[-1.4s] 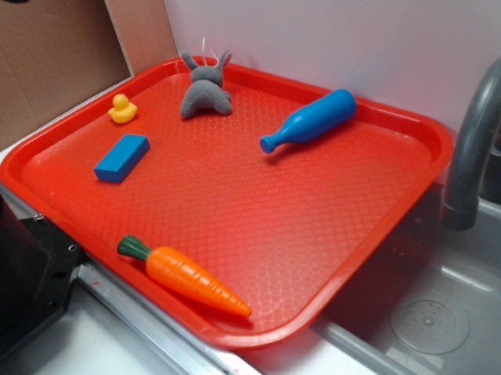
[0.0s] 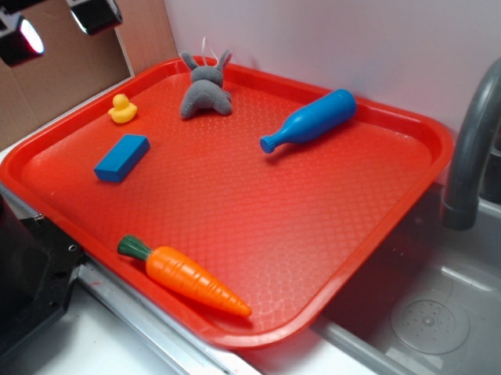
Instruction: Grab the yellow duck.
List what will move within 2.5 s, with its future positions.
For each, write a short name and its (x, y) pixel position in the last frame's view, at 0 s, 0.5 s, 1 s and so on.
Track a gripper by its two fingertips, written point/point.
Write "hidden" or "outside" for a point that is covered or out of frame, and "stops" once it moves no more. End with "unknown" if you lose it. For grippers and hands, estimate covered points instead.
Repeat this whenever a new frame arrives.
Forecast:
yellow rubber duck: (123, 110) (123, 110) (123, 110) (123, 110) (127, 112) (140, 88)
robot's right gripper: (43, 61)/(106, 35) (67, 86)/(119, 57) (89, 106)/(134, 78) (103, 126)/(144, 100) (114, 125)/(145, 108) (134, 98)/(171, 90)

